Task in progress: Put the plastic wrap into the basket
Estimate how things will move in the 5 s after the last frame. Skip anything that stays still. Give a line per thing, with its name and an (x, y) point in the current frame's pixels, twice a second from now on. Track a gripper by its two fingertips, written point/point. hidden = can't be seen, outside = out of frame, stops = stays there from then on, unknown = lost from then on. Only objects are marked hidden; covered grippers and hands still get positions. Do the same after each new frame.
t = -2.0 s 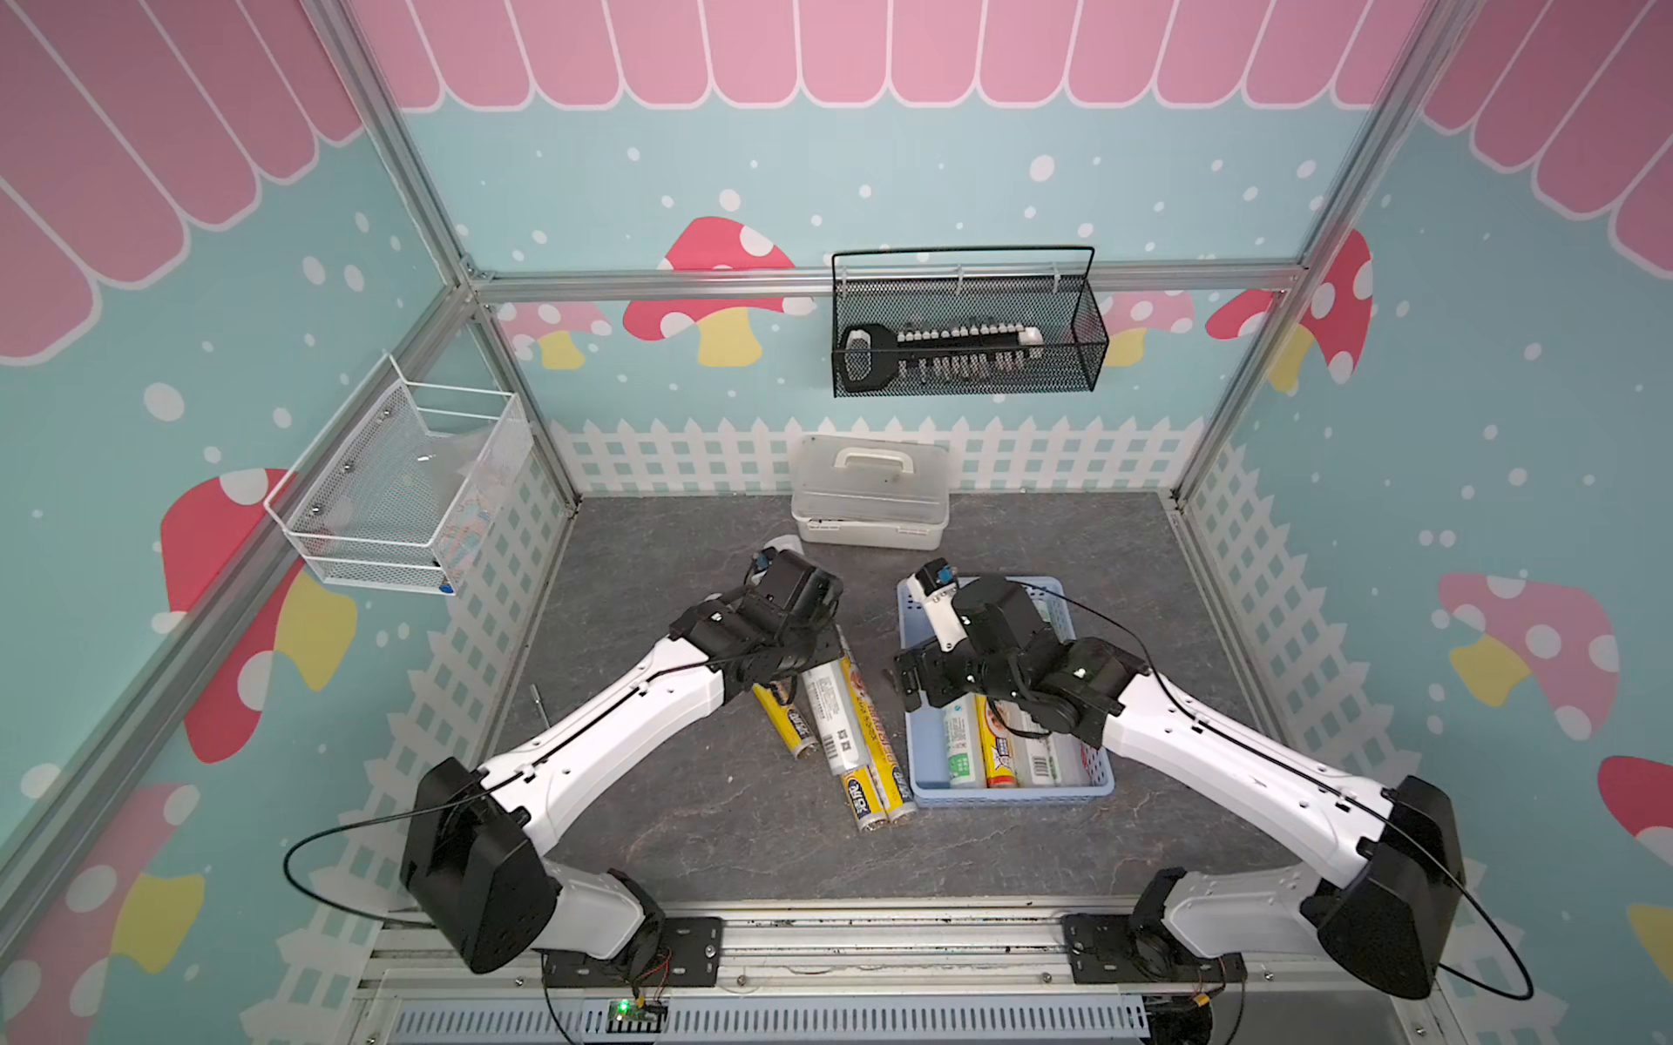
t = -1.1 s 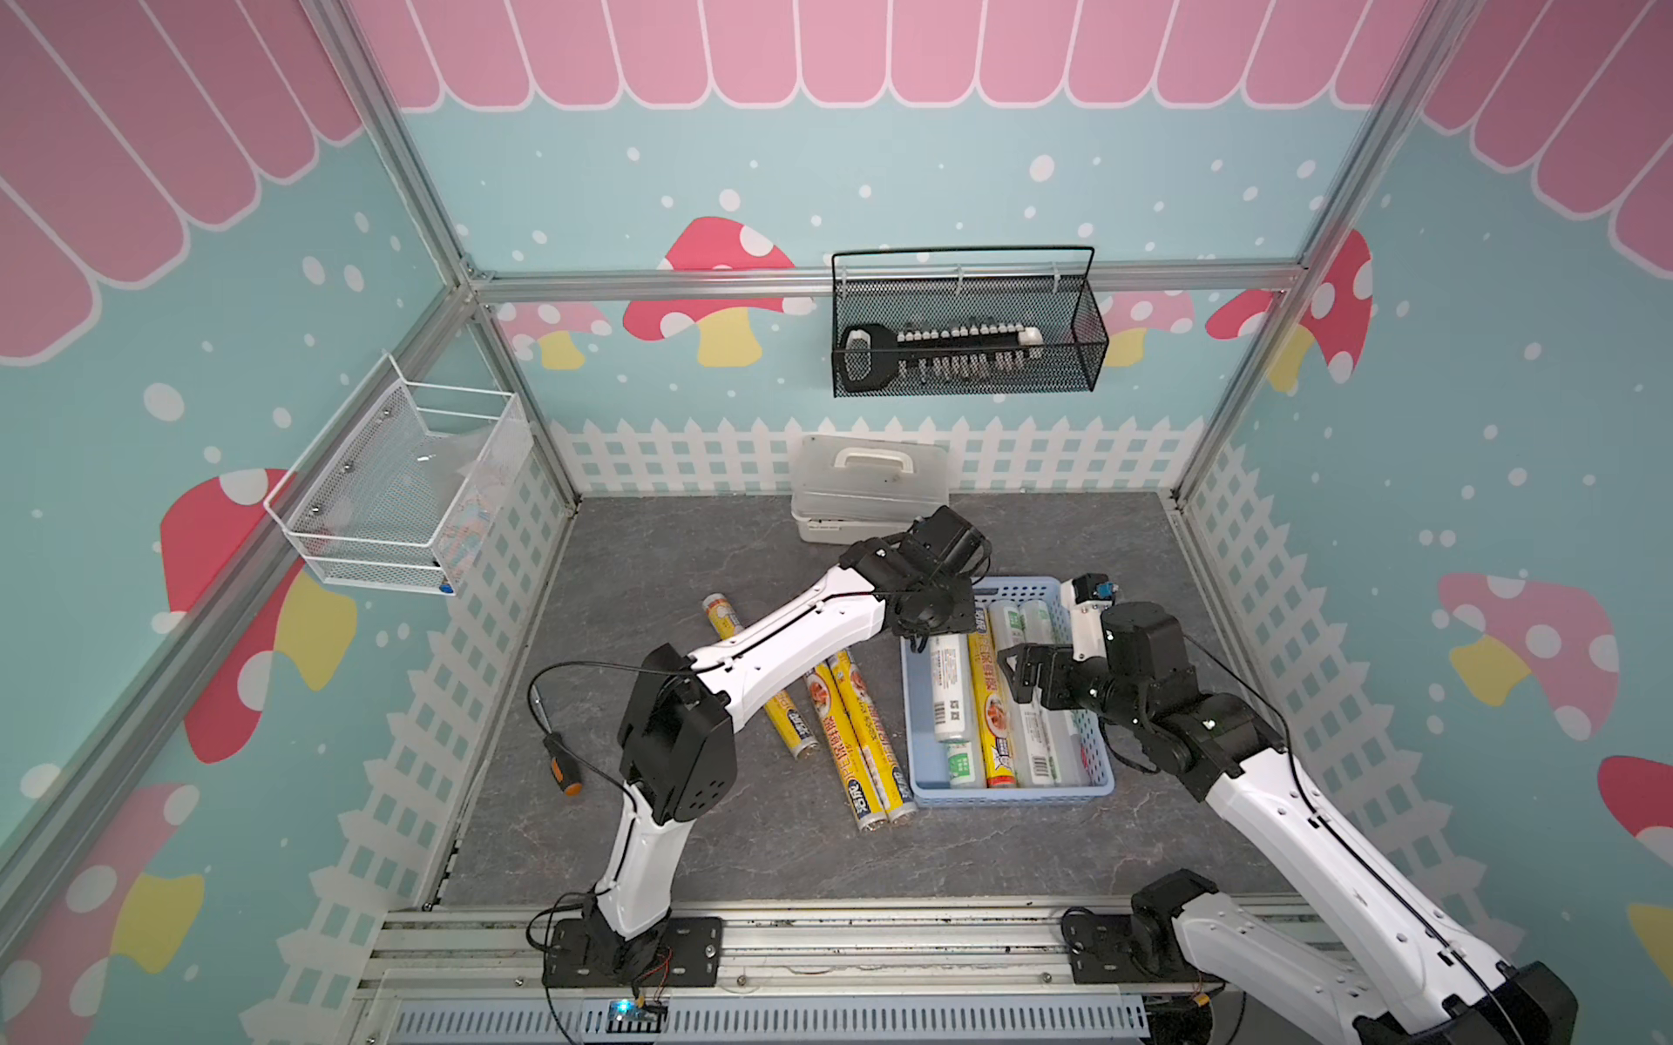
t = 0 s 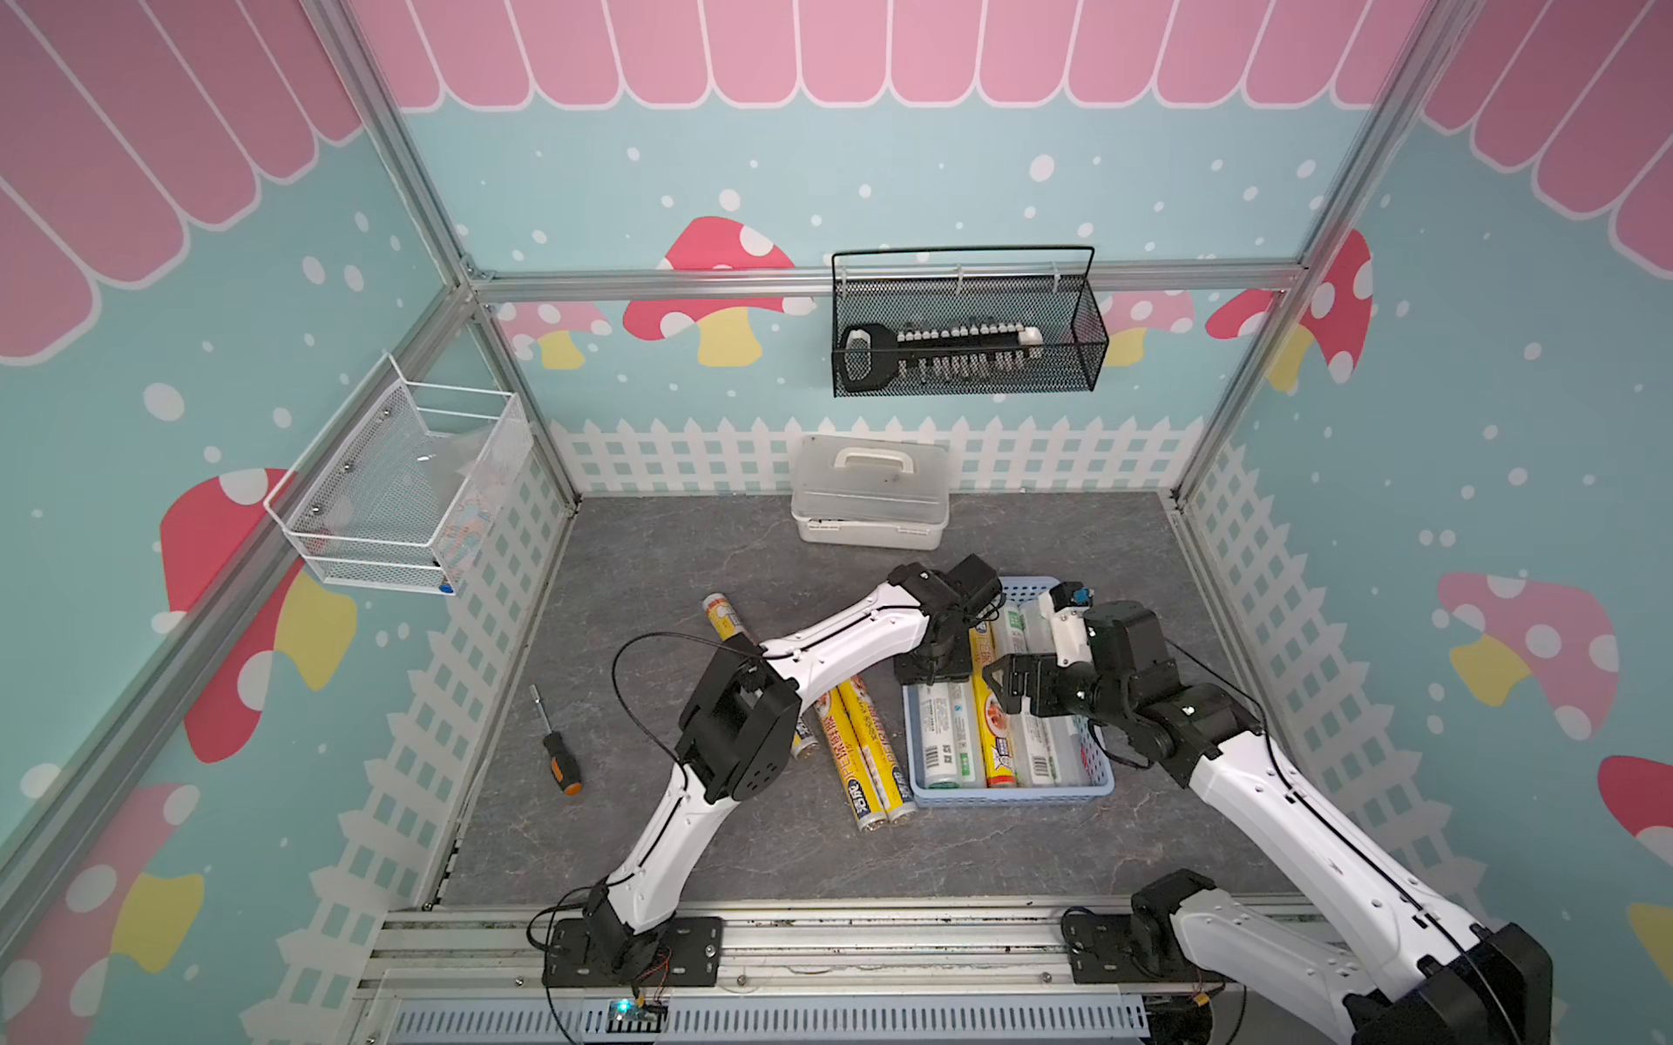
short yellow plastic wrap roll: (758, 674) (758, 674) (758, 674) (758, 674) (758, 674) (758, 674) (758, 674) (758, 674) (750, 680) (792, 657) (900, 644)
robot's left gripper: (920, 678)/(950, 676) (918, 679)/(949, 678) (916, 675)/(949, 675) (908, 657)/(944, 657) (833, 623)/(871, 616) (713, 659)/(769, 625) (720, 688)/(762, 656) (740, 681)/(768, 662) (739, 684)/(761, 670) (769, 660)/(790, 650) (903, 622)/(925, 616)
robot's right gripper: (986, 672)/(1046, 669) (986, 674)/(1046, 671) (987, 676)/(1048, 673) (988, 674)/(1048, 671) (963, 657)/(1014, 651) (857, 659)/(907, 635) (805, 680)/(854, 652) (803, 689)/(852, 662) (803, 689)/(851, 663) (834, 675)/(887, 643) (950, 648)/(1011, 638)

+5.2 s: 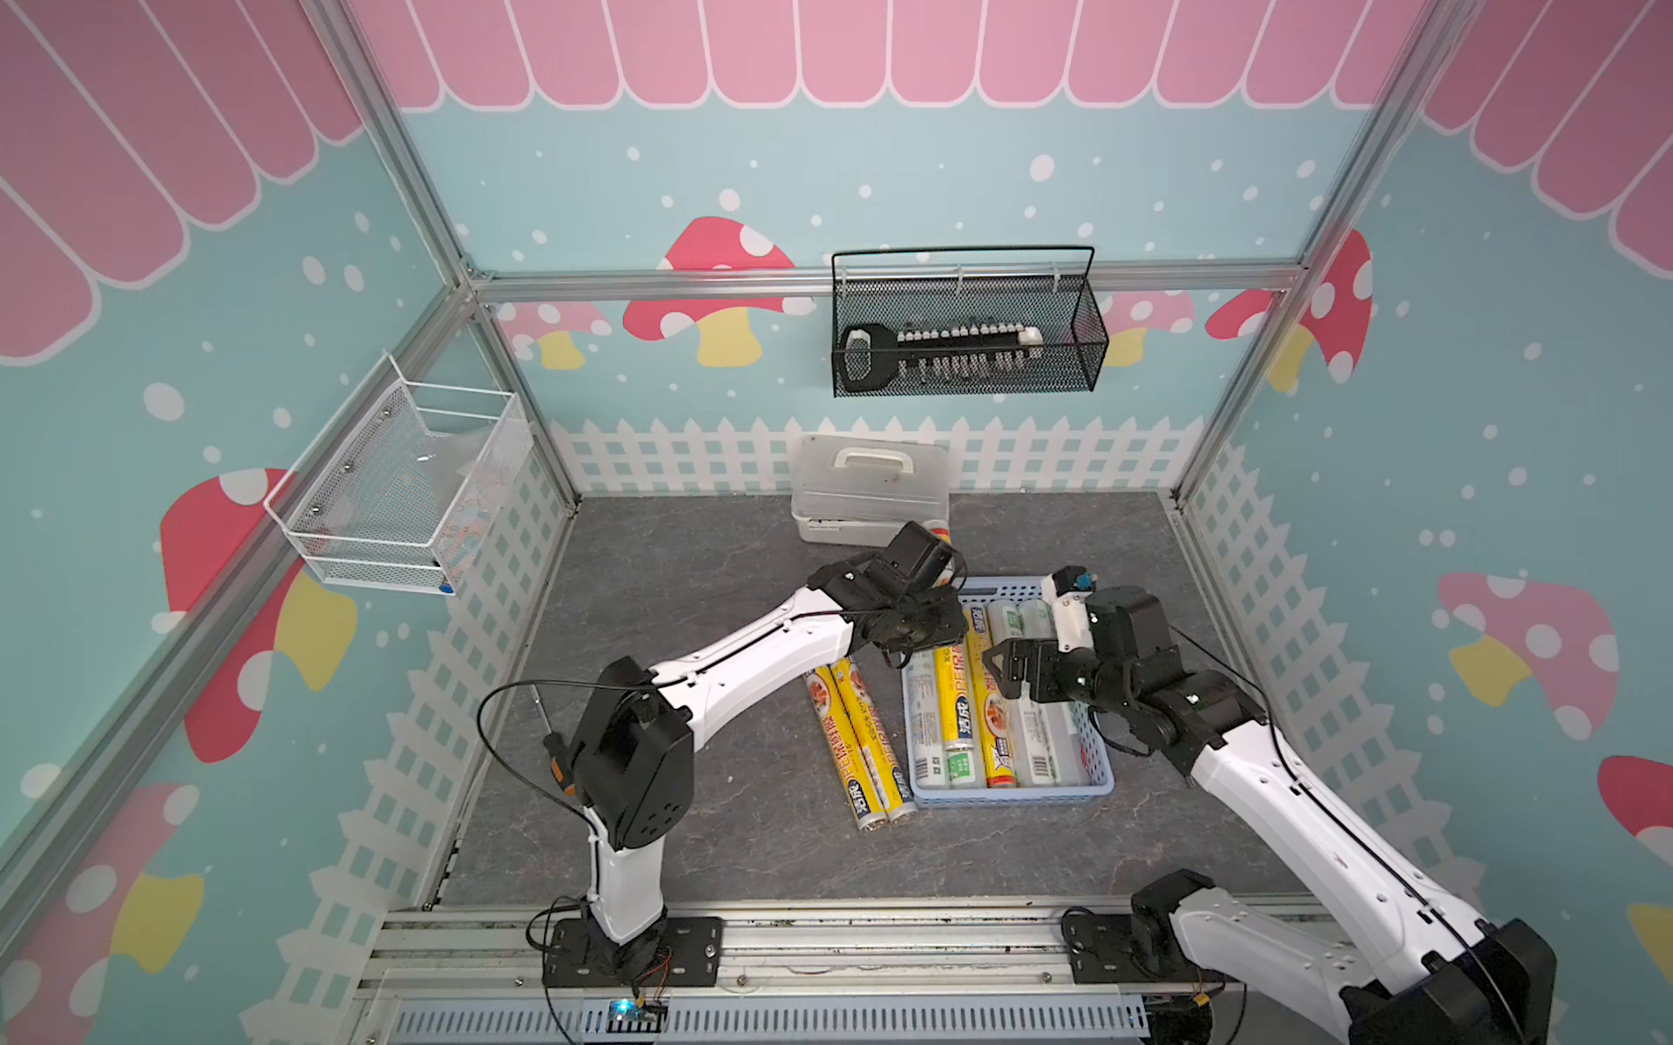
short yellow plastic wrap roll: (949, 640) (996, 679) stops
robot's left gripper: (942, 634)/(964, 629) (994, 667)/(1015, 662) (997, 676)/(1017, 670) (996, 684)/(1018, 677) (988, 685)/(1024, 674) (956, 652)/(995, 645) (850, 655)/(885, 642) (798, 701)/(830, 680) (810, 717)/(841, 697) (813, 718)/(837, 703) (805, 698)/(825, 686)
robot's right gripper: (986, 656)/(1047, 654) (1032, 673)/(1092, 686) (1044, 683)/(1108, 694) (1032, 684)/(1093, 694) (1029, 683)/(1089, 692) (1016, 663)/(1068, 673) (934, 662)/(983, 655) (850, 688)/(901, 665) (849, 696)/(902, 673) (857, 694)/(912, 671) (865, 695)/(921, 671)

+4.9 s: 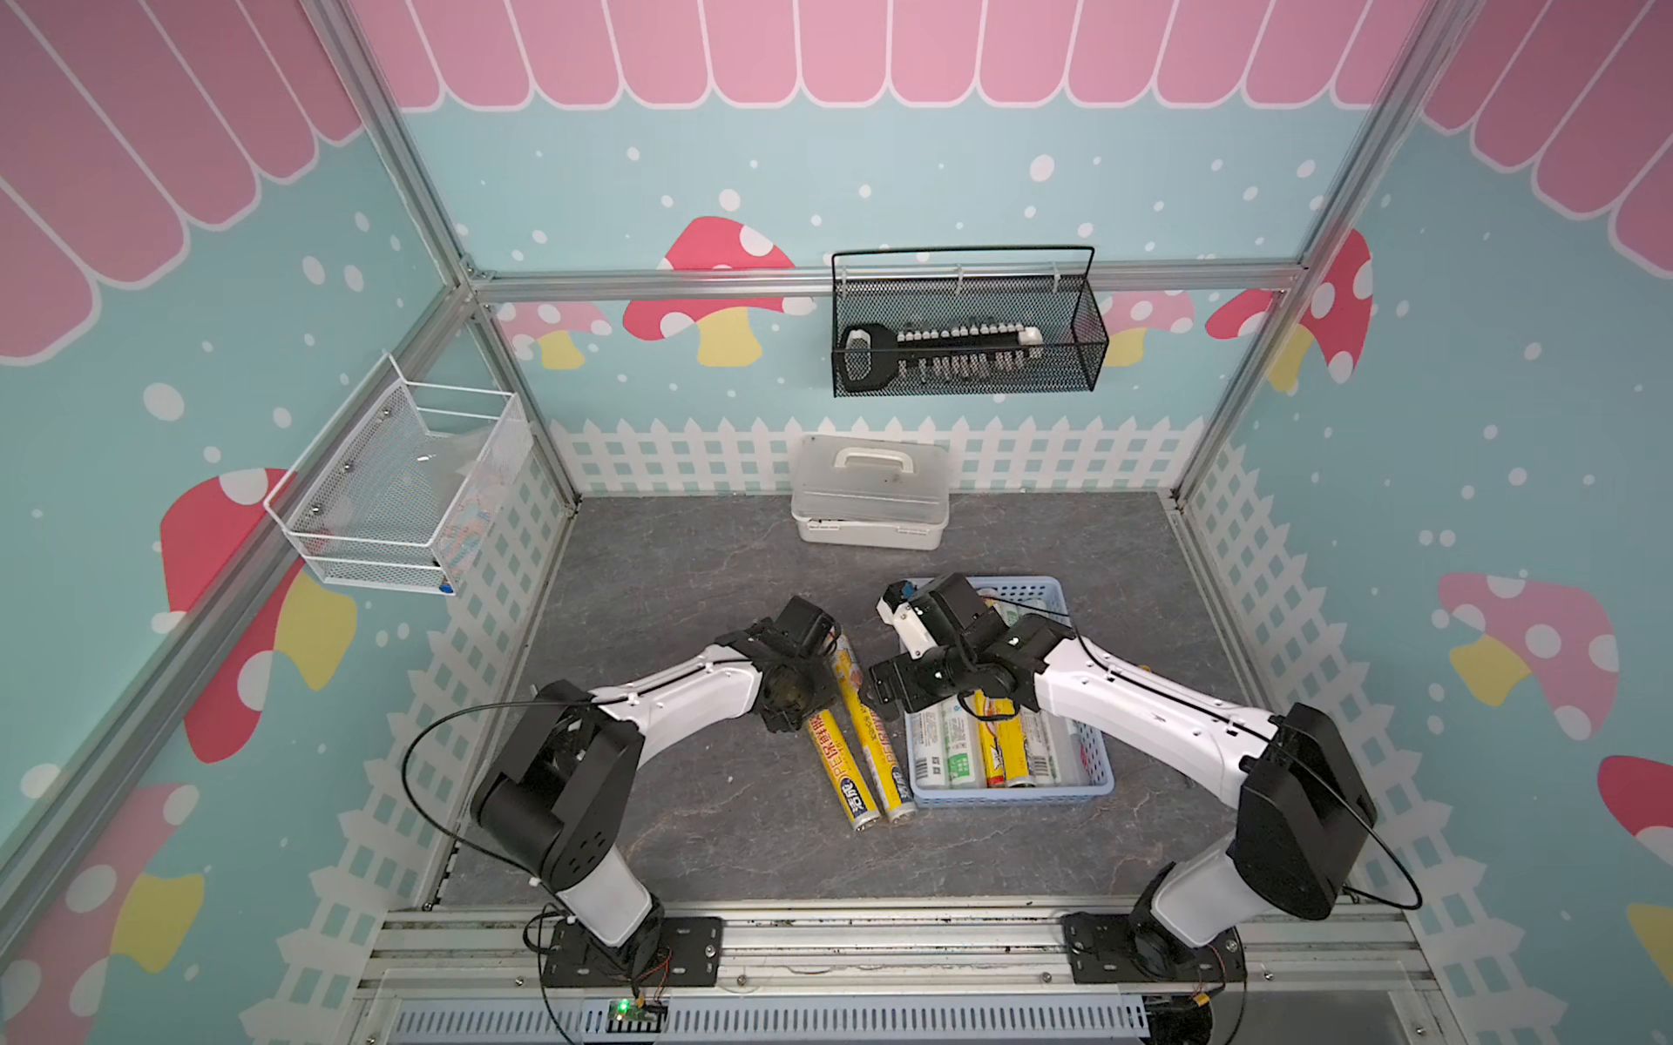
yellow wrap roll with red lettering: (823, 729) (889, 691) (954, 653) (965, 671) (971, 683) stops
robot's left gripper: (805, 711)/(825, 699) (837, 649)/(858, 637) (944, 630)/(966, 623) (957, 652)/(979, 646) (960, 665)/(982, 659) (960, 675)/(989, 665) (948, 664)/(978, 654) (907, 652)/(936, 642) (839, 674)/(871, 655) (839, 700)/(871, 680) (846, 715)/(877, 699)
robot's right gripper: (862, 696)/(918, 672) (899, 675)/(960, 652) (979, 666)/(1041, 669) (996, 672)/(1059, 677) (997, 675)/(1061, 678) (996, 676)/(1060, 679) (995, 677)/(1059, 679) (972, 679)/(1030, 679) (908, 672)/(961, 659) (890, 685)/(946, 667) (896, 683)/(954, 665)

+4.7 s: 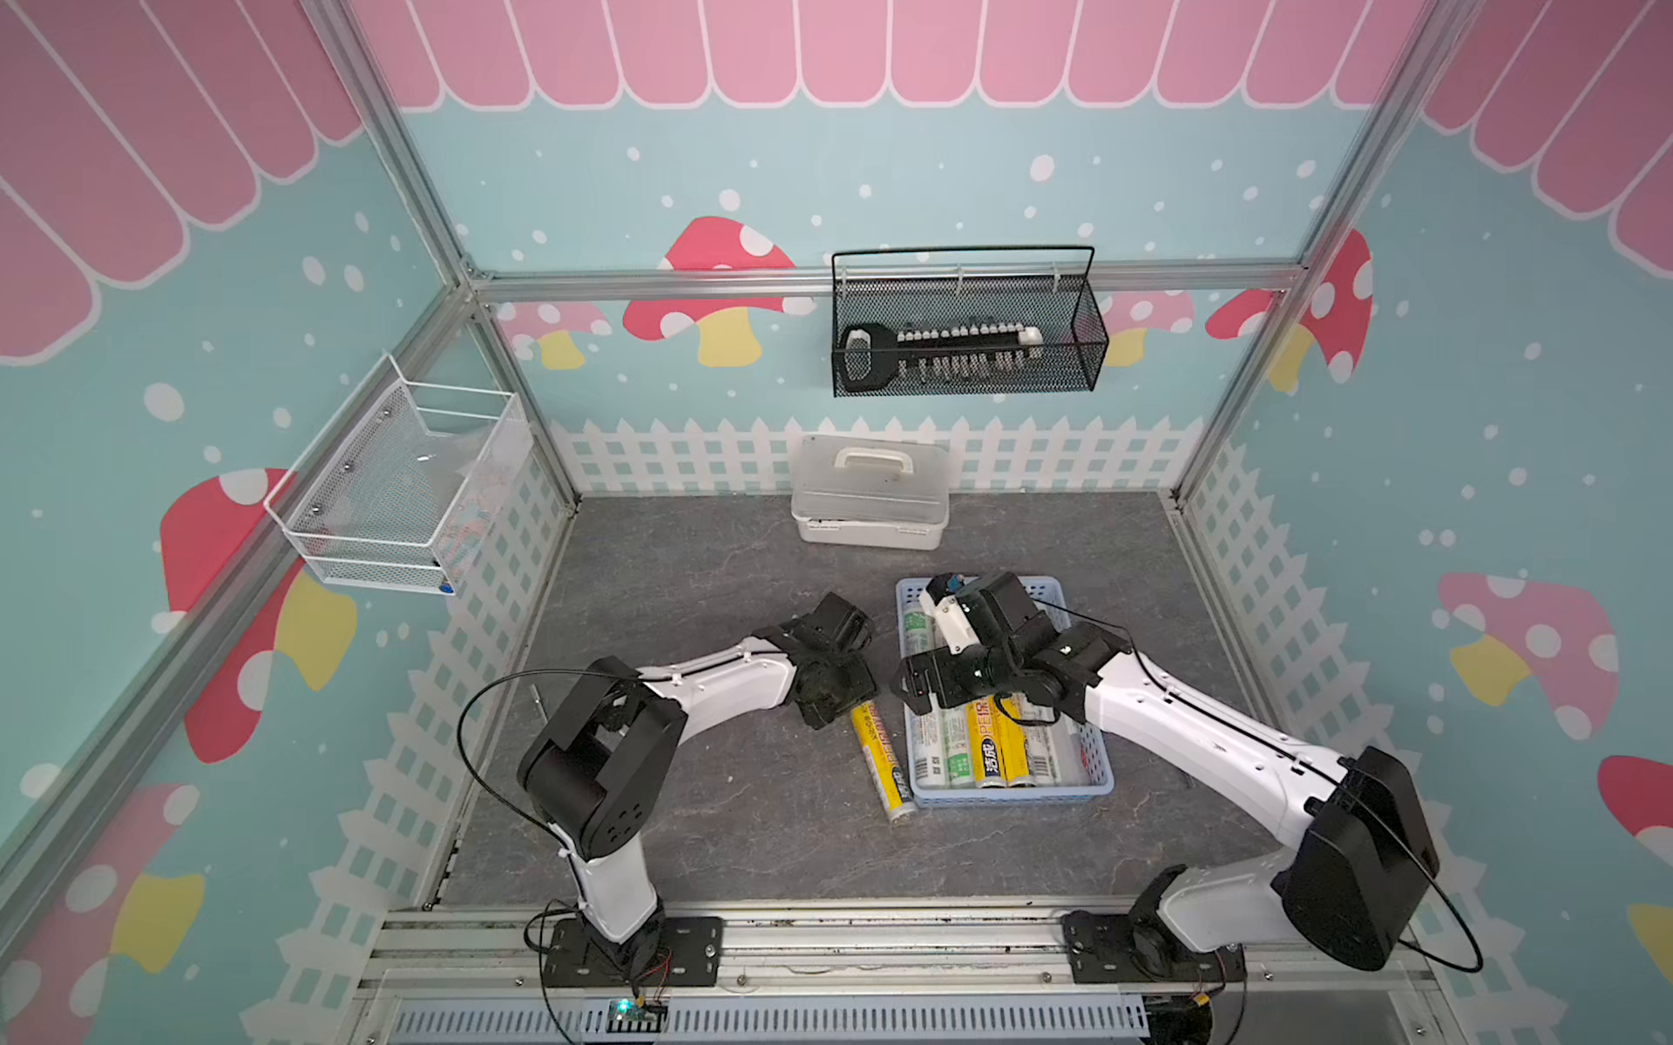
long yellow plastic wrap roll: (865, 721) (865, 721) (864, 718) (863, 696) (901, 644) (933, 659) (945, 677) stops
robot's left gripper: (840, 711)/(873, 692) (844, 715)/(873, 700) (849, 710)/(874, 697) (843, 664)/(865, 656) (887, 617)/(909, 610) (932, 640)/(953, 635) (933, 663)/(955, 659) (935, 667)/(957, 663) (933, 673)/(960, 666) (927, 660)/(956, 653) (911, 642)/(941, 635)
robot's right gripper: (893, 685)/(950, 667) (897, 683)/(956, 665) (902, 684)/(961, 666) (933, 676)/(997, 659) (976, 672)/(1045, 662) (987, 673)/(1058, 666) (988, 674)/(1059, 668) (992, 675)/(1063, 669) (992, 676)/(1063, 669) (996, 675)/(1068, 669) (1036, 655)/(1109, 658)

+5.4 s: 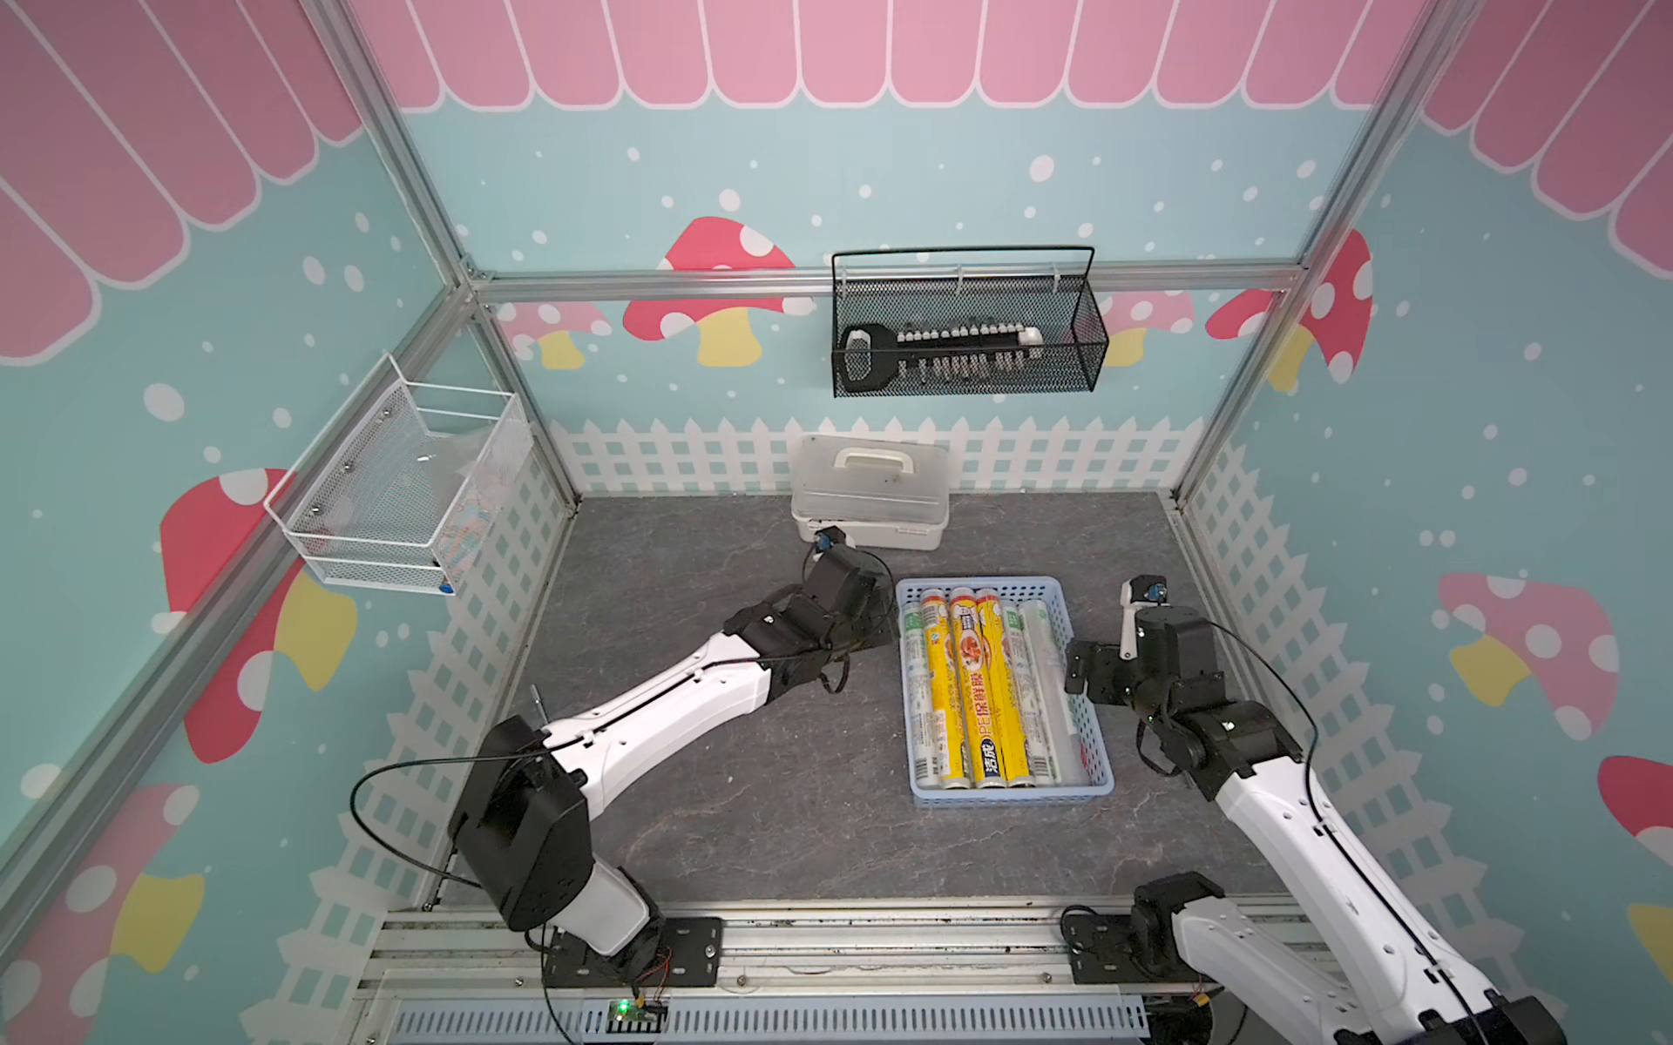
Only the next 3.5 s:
white plastic wrap roll: (925, 692) (925, 692) (925, 692) (904, 702) (879, 714) stops
short yellow plastic wrap roll: (1004, 690) (1004, 690) (1004, 690) (984, 691) (960, 695) stops
yellow wrap roll with red lettering: (978, 690) (978, 690) (978, 690) (960, 694) (937, 700) stops
long yellow plastic wrap roll: (944, 690) (944, 690) (944, 690) (927, 697) (905, 706) stops
light blue plastic basket: (1001, 690) (1001, 690) (1001, 690) (982, 694) (958, 700) stops
robot's left gripper: (865, 615)/(896, 608) (739, 600)/(789, 584) (624, 630)/(688, 610) (623, 632)/(688, 614) (635, 627)/(700, 612) (660, 622)/(723, 621) (630, 628)/(691, 617) (635, 624)/(696, 614)
robot's right gripper: (1070, 648)/(1145, 654) (1086, 639)/(1159, 642) (1094, 627)/(1162, 629) (1065, 624)/(1125, 619) (1032, 650)/(1090, 634) (1060, 636)/(1123, 625) stops

